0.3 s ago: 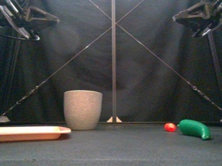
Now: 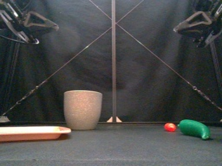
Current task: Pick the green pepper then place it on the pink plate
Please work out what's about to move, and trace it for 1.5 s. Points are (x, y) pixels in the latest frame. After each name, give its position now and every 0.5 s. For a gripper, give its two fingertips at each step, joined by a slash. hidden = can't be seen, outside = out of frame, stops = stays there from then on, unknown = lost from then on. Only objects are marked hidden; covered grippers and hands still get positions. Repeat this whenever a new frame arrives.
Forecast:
left gripper: (58, 27)/(57, 29) (58, 37)/(56, 38) (56, 41)/(55, 43) (56, 44)/(54, 45)
right gripper: (174, 29)/(176, 32) (187, 42)/(188, 71) (188, 75)/(202, 99) (189, 94)/(209, 116)

